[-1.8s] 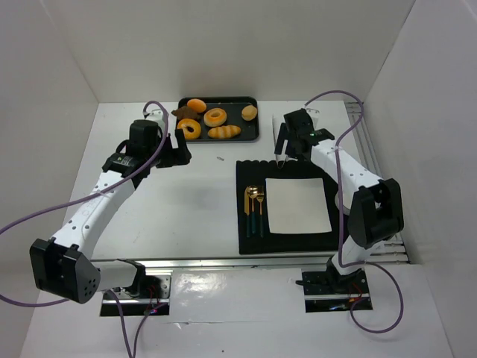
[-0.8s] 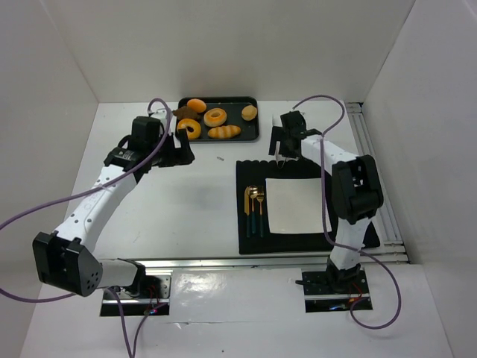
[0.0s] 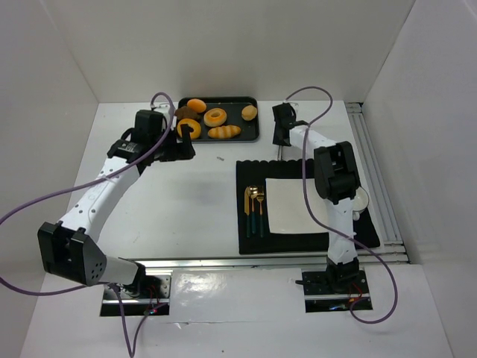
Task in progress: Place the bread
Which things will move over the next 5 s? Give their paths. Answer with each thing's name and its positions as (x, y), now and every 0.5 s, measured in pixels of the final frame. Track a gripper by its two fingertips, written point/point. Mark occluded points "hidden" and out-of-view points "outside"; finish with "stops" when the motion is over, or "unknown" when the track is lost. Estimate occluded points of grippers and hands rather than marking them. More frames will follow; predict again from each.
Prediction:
metal tongs: (281, 135) (252, 106) (229, 121) (217, 131) (211, 135) (214, 131) (261, 136) (302, 182) (317, 209) (318, 197) (300, 165)
orange glazed donut: (189, 129) (189, 129) (189, 129) (189, 129) (188, 129) (188, 124) (237, 118) (283, 160) (308, 193) (314, 200) (315, 201)
robot's left gripper: (170, 154)/(194, 152) (155, 144)/(180, 138) (145, 142)/(170, 135) (145, 147)/(170, 140) (144, 149)/(169, 142) (142, 148)/(167, 141) (142, 149)/(167, 142) (144, 152)/(169, 144) (146, 153)/(170, 145) stops
robot's right gripper: (279, 142)/(284, 143) (248, 110)/(255, 110) (221, 125)/(232, 124) (212, 135)/(223, 134) (208, 140)/(218, 140) (212, 138)/(217, 138) (245, 125)/(251, 125) (301, 193)/(308, 195) (317, 213)/(324, 217) (316, 204)/(332, 213) (304, 168)/(319, 173)

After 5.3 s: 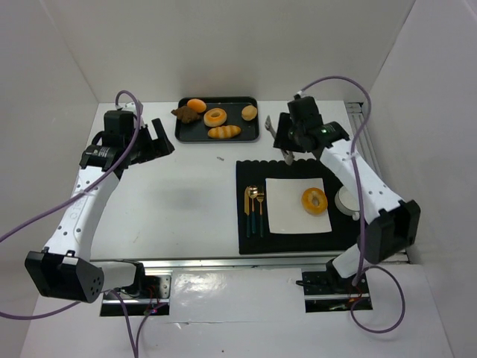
metal tongs: (279, 139) (248, 138) (236, 123) (237, 123) (235, 125) (235, 120) (252, 117) (300, 188) (302, 208) (295, 152) (286, 143)
pale golden bagel: (215, 117) (215, 117) (215, 117) (215, 117) (215, 118) (215, 114) (227, 105) (273, 176) (284, 207) stops
robot's left gripper: (149, 154)/(173, 147) (149, 156)/(173, 149) (147, 153)/(172, 146) (140, 152)/(164, 144) (139, 152)/(163, 144) (138, 152)/(162, 145) (140, 153)/(164, 146) (142, 153)/(166, 145) (143, 154)/(167, 147) stops
robot's right gripper: (275, 144)/(288, 146) (245, 142)/(257, 143) (231, 124)/(241, 125) (234, 126)/(244, 129) (231, 130)/(237, 132) (232, 124)/(236, 126) (250, 120)/(254, 121) (297, 192)/(302, 193) (298, 212)/(314, 217) (293, 157)/(308, 162) (279, 139)/(300, 143)

